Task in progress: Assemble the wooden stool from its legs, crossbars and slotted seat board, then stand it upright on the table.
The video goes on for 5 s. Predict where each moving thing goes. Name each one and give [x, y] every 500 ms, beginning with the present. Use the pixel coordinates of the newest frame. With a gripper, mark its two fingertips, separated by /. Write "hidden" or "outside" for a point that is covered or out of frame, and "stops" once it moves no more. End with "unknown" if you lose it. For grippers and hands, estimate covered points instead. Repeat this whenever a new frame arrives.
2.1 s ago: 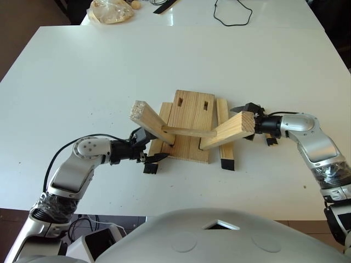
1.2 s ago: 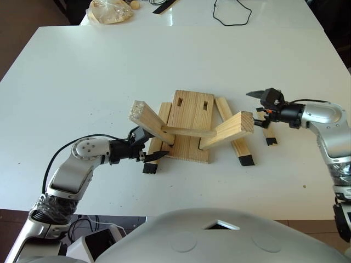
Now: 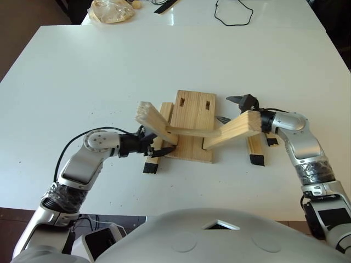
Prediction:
wooden seat board with two joined legs: [196, 125] [208, 131] [208, 131] [206, 130] [206, 129] [198, 125] [197, 124] [195, 122] [196, 121] [195, 120] [193, 118]
left gripper: [167, 130]/[176, 148] [173, 138]/[183, 156] [172, 135]/[181, 154] [170, 127]/[179, 146] [170, 127]/[179, 145] [170, 126]/[179, 145] [170, 126]/[179, 144] [169, 128]/[177, 147] [172, 133]/[181, 155] [182, 120]/[192, 147] [192, 98]/[203, 119]
right gripper: [225, 98]/[215, 117] [221, 102]/[210, 119] [255, 82]/[239, 98] outside [233, 51]/[237, 120] [209, 68]/[199, 120] [213, 54]/[204, 107] [223, 56]/[215, 101] [253, 63]/[244, 97] [235, 116]/[226, 150] [229, 116]/[218, 146]

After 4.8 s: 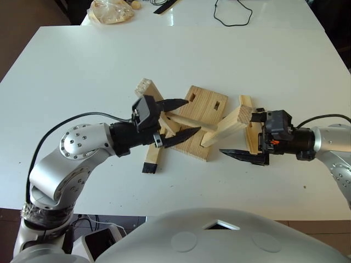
wooden seat board with two joined legs: [195, 119] [191, 117] [190, 116] [190, 115] [189, 114] [187, 114] [189, 113] [195, 113] [197, 113] [198, 115] [199, 116]
slotted wooden leg with black tip: [159, 137] [155, 136] [155, 136] [155, 136] [154, 136] [154, 136] [151, 134] [150, 133] stops
left gripper: [189, 101]/[201, 128] [196, 93]/[205, 107] [199, 95]/[208, 107] [201, 96]/[211, 107] [153, 64]/[166, 75] [126, 47]/[139, 57] [153, 73]/[166, 81] [159, 82]/[174, 91] [160, 88]/[176, 99] [157, 89]/[177, 105] [151, 88]/[173, 109]
right gripper: [231, 117]/[219, 150] [226, 115]/[216, 139] [225, 115]/[216, 136] [225, 115]/[216, 133] [225, 113]/[216, 132] [224, 112]/[216, 130] [219, 110]/[214, 128] [220, 108]/[218, 126] [220, 105]/[219, 124] [222, 106]/[222, 130] [230, 108]/[230, 137]

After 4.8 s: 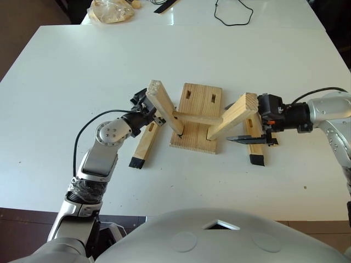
wooden seat board with two joined legs: [199, 116] [199, 116] [199, 116] [199, 116] [202, 116] [216, 115] [209, 110] [204, 116] [201, 113] [198, 110] [196, 107]
slotted wooden leg with black tip: [150, 133] [143, 132] [136, 131] [131, 130] [128, 129] stops
slotted wooden leg with black tip: [252, 130] [258, 128] [265, 126] [268, 125] stops
short wooden crossbar with black ends: [267, 127] [271, 126] [274, 126] [277, 125] stops
left gripper: [154, 86]/[176, 107] [148, 91]/[168, 111] [143, 96]/[159, 115] [146, 86]/[164, 106] [161, 75]/[181, 97] [193, 97]/[208, 121] [196, 104]/[210, 127] [168, 85]/[182, 108] [162, 88]/[171, 111] outside outside
right gripper: [224, 108]/[226, 138] [238, 109]/[235, 135] [251, 110]/[244, 131] [246, 126]/[242, 149] [233, 147]/[235, 172] [230, 139]/[231, 161] [230, 115]/[227, 135] [230, 134]/[230, 158] [224, 135]/[223, 157] [220, 120]/[215, 141] [220, 113]/[214, 134]

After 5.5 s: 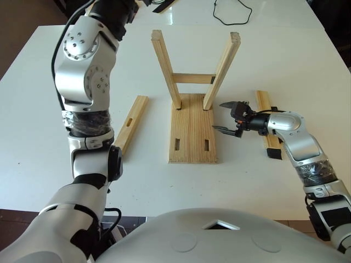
left gripper: outside outside [167, 0]/[185, 0] outside [114, 85]/[136, 95] [134, 98]/[155, 108] [136, 100]/[157, 110] [139, 102]/[159, 111] stops
right gripper: [219, 105]/[212, 126] [215, 105]/[208, 127] [212, 106]/[205, 128] [224, 106]/[214, 127] [268, 107]/[253, 126] [293, 112]/[277, 128] [295, 111]/[277, 122] [291, 110]/[273, 120] [285, 108]/[267, 120] [302, 105]/[281, 115] [296, 113]/[277, 124]

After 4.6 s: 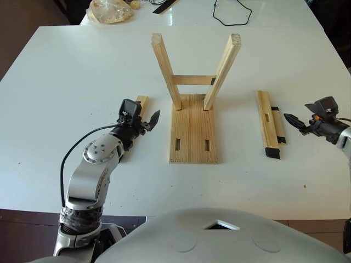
short wooden crossbar with black ends: [278, 125] [278, 125] [281, 126] [291, 125] [292, 115] [295, 35] [231, 72] [210, 97] [201, 109] [185, 118] [107, 105]
left gripper: [140, 101]/[160, 110] [140, 104]/[160, 112] [140, 105]/[159, 113] [141, 106]/[160, 114] [134, 86]/[154, 96] [165, 60]/[184, 85] [195, 68]/[212, 101] [213, 86]/[221, 113] [207, 99]/[212, 119] [189, 109]/[192, 122] [108, 98]/[114, 107]
right gripper: [305, 105]/[284, 114] [293, 115]/[275, 127] [288, 123]/[270, 136] [304, 131]/[295, 137] [301, 124]/[295, 128] [299, 47]/[292, 57] [247, 87]/[246, 102] [227, 109]/[227, 126] [225, 108]/[226, 126] [227, 103]/[228, 123] [237, 95]/[233, 113]

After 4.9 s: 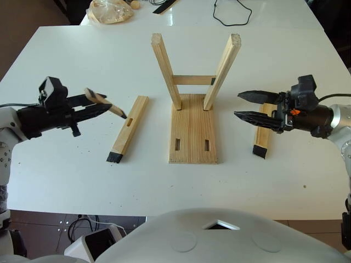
slotted wooden leg with black tip: [128, 129] [134, 130] [139, 130] [139, 130] [139, 136] [140, 138] stops
short wooden crossbar with black ends: [105, 103] [111, 111] [117, 118] [125, 112] [127, 120] [130, 121] [134, 120] [126, 124] stops
left gripper: [107, 96]/[112, 105] [114, 104]/[118, 113] [120, 112]/[124, 121] [126, 105]/[131, 114] [130, 114]/[133, 124] [133, 115]/[136, 125] [137, 113]/[140, 123] [132, 128]/[141, 142] [125, 101]/[135, 121] [129, 94]/[140, 111] [133, 86]/[145, 102]
right gripper: [237, 95]/[234, 113] [237, 96]/[233, 113] [237, 98]/[232, 114] [235, 97]/[230, 114] [233, 98]/[228, 115] [231, 99]/[227, 116] [229, 100]/[225, 116] [231, 100]/[227, 116] [233, 99]/[229, 116] [231, 98]/[227, 115] [230, 98]/[225, 114]

